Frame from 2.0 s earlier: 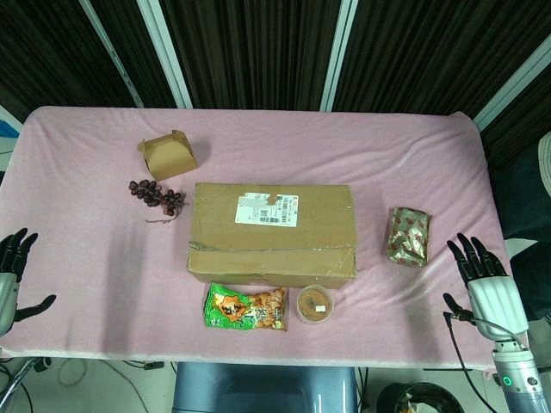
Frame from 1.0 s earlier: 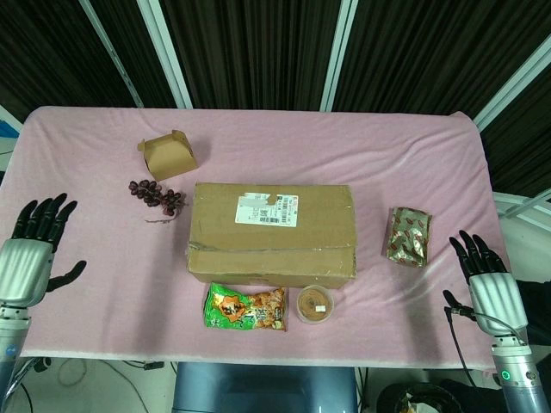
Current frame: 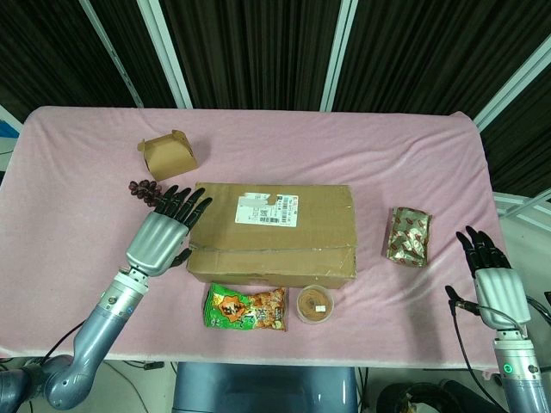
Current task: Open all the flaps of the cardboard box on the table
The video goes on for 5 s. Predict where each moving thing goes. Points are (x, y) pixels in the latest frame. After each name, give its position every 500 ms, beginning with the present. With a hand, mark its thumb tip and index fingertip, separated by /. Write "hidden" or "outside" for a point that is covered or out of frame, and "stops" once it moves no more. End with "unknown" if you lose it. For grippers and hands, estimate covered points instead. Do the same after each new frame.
left robot hand: (190, 250)/(211, 199) (209, 248)/(232, 196) (212, 200)/(231, 150) (203, 152)/(223, 98) (195, 147)/(209, 91) (129, 203)/(127, 145) (60, 253)/(41, 197) (52, 265)/(29, 210) (53, 263)/(28, 207) stops
right robot hand: (447, 286)/(457, 232) (446, 286)/(456, 232) (448, 286)/(459, 231) (447, 284)/(460, 230) (447, 284)/(460, 230) (447, 280)/(457, 227) (441, 257)/(436, 214) (383, 213)/(365, 197) (340, 194)/(323, 185) (332, 191)/(317, 182) (331, 194)/(316, 185)

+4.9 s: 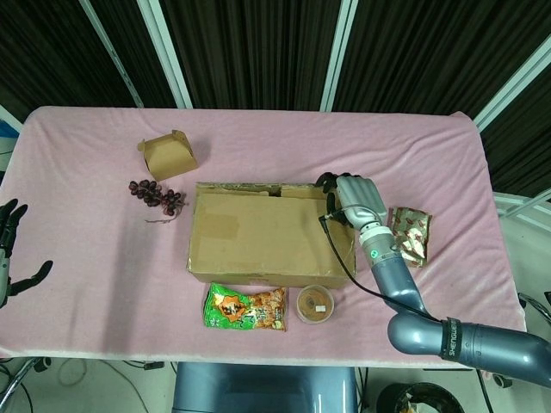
large cardboard box: (272, 234) (272, 234) (272, 236) (271, 237) (268, 239) (267, 239) (263, 241) (260, 242) stops
green snack bag: (244, 308) (244, 308) (244, 309) (244, 310) (244, 312) (244, 313) (243, 315) (243, 317) stops
right robot hand: (331, 194)/(316, 185) (331, 196)/(317, 187) (329, 194)/(316, 189) (326, 197)/(313, 188) (317, 204)/(301, 184) (310, 203)/(294, 178) (306, 209)/(290, 179) (301, 214)/(287, 179) (296, 223)/(285, 182) (293, 235)/(282, 189) (293, 248)/(277, 198)

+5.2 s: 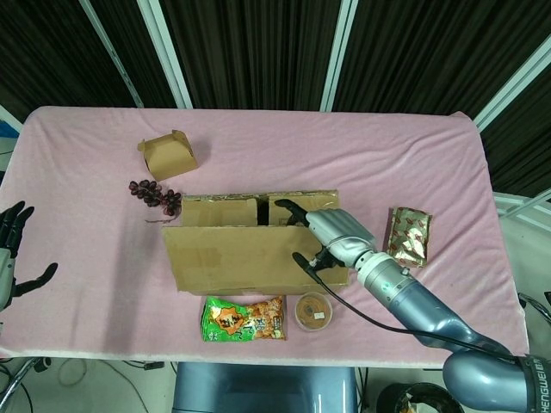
large cardboard box: (258, 244) (258, 244) (258, 244) (259, 244) (260, 249) (261, 259) (263, 264) stops
left robot hand: (56, 264)/(33, 207) (56, 264)/(32, 207) (56, 264)/(32, 207) (56, 264)/(32, 207) (55, 264)/(31, 207) (55, 264)/(32, 208) (55, 265)/(32, 208) (64, 259)/(47, 202) (110, 238)/(114, 184) (183, 217)/(214, 187) (240, 232)/(272, 213)
right robot hand: (294, 255)/(275, 202) (295, 261)/(269, 207) (291, 277)/(269, 213) (288, 295)/(266, 224) (293, 309)/(268, 235) (307, 323)/(279, 248) (344, 293)/(317, 218) (414, 247)/(411, 174) (459, 261)/(480, 199) (460, 256)/(482, 198) (460, 254)/(482, 198)

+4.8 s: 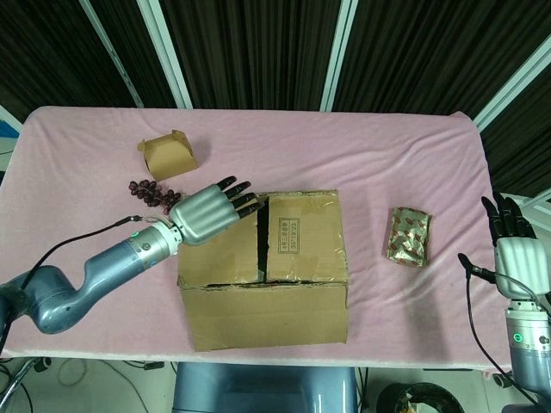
large cardboard box: (263, 264) (263, 264) (262, 264) (261, 264) (261, 264) (260, 263) (255, 263) (251, 263) (257, 264) stops
left robot hand: (229, 225)/(263, 204) (257, 243)/(285, 227) (263, 245)/(290, 234) (258, 245)/(282, 235) (251, 243)/(280, 228) (219, 242)/(251, 224) (171, 248)/(197, 227) (120, 254)/(144, 225) (80, 249)/(104, 203) (54, 266)/(39, 209) (47, 272)/(26, 218)
right robot hand: (460, 255)/(482, 198) (461, 254)/(483, 197) (461, 253)/(484, 197) (461, 254)/(483, 197) (461, 253)/(485, 197) (461, 253)/(485, 197) (460, 254)/(484, 198) (459, 255)/(482, 199) (457, 254)/(480, 198) (429, 254)/(432, 200) (358, 252)/(336, 213)

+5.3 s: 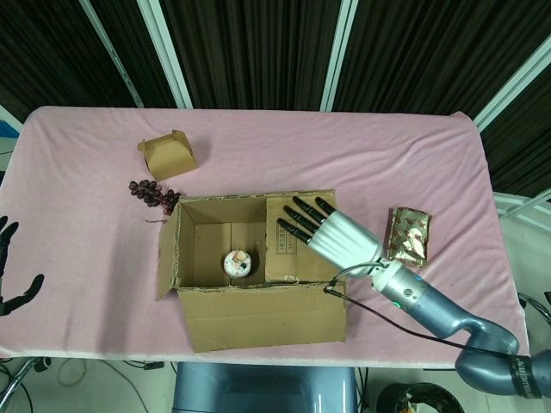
large cardboard box: (257, 264) (257, 264) (257, 264) (261, 265) (264, 266) stops
right robot hand: (315, 250)/(278, 221) (276, 251)/(246, 231) (275, 237)/(246, 220) (287, 234)/(254, 215) (298, 235)/(261, 212) (304, 235)/(264, 207) (310, 232)/(269, 202) (317, 224)/(275, 196) (336, 213)/(289, 184) (358, 202)/(308, 171) (382, 193)/(330, 159)

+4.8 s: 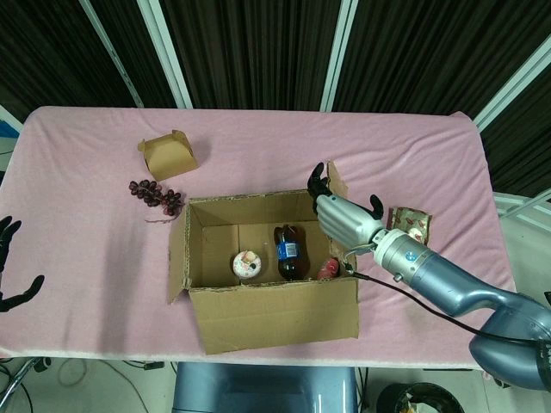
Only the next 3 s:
right robot hand: (373, 196)/(321, 163) (395, 188)/(343, 153) (430, 187)/(377, 148) (455, 196)/(402, 158) (454, 229)/(420, 184) (447, 267)/(437, 214) (443, 289)/(448, 231)

